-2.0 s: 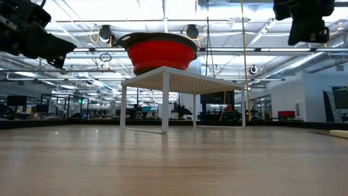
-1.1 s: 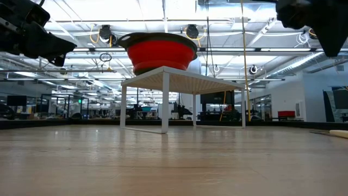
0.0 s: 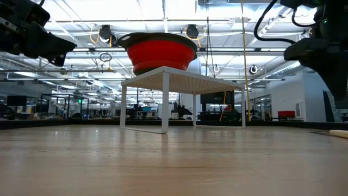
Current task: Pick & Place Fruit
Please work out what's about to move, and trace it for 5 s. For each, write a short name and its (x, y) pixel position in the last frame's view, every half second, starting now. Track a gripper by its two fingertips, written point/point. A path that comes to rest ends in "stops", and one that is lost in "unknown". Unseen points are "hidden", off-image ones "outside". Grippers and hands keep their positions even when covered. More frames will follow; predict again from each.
knife with cream handle: (336, 134) (336, 134) (336, 134) (337, 134) (337, 134) (319, 122) (294, 104) (275, 73) (258, 47) (246, 44) (235, 41)
robot's right gripper: (341, 98)/outside (336, 114)/outside (337, 133)/outside (347, 141)/outside outside (324, 124)/(332, 126) (289, 105)/(295, 108) (268, 79)/(272, 83) (254, 41)/(256, 45) (245, 23)/(246, 27) (232, 30)/(233, 33)

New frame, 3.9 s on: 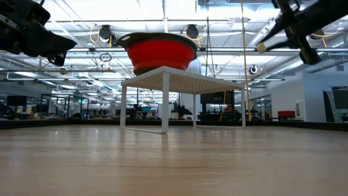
knife with cream handle: (260, 48) (248, 45) (237, 42) (227, 41) (222, 52) (219, 64) (216, 64) (211, 72) (212, 76) (214, 78) (215, 79)
robot's right gripper: (257, 49)/(259, 53) (247, 23)/(247, 27) (235, 27)/(236, 31) (225, 40)/(226, 43) (222, 53)/(223, 55) (224, 66)/(226, 68) (222, 64)/(224, 66) (216, 71)/(218, 73) (219, 77)/(221, 79) stops

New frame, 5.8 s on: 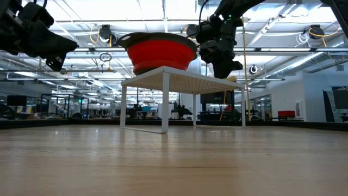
robot's left gripper: (77, 47)/(76, 46) (77, 47)/(76, 46) (76, 47)/(76, 46) (76, 47)/(76, 46) (76, 48)/(76, 47) (76, 50)/(75, 49) (78, 52)/(77, 51) (78, 52)/(78, 51) (78, 54)/(77, 53) (81, 57)/(80, 56) (81, 57)/(81, 56)
robot's right gripper: (219, 82)/(221, 84) (216, 82)/(220, 84) (215, 81)/(220, 84) (218, 56)/(221, 59) (227, 39)/(227, 39) (249, 44)/(249, 44) (264, 42)/(264, 42) (263, 28)/(263, 28) (278, 31)/(278, 31) (273, 40)/(273, 40) (280, 62)/(280, 62)

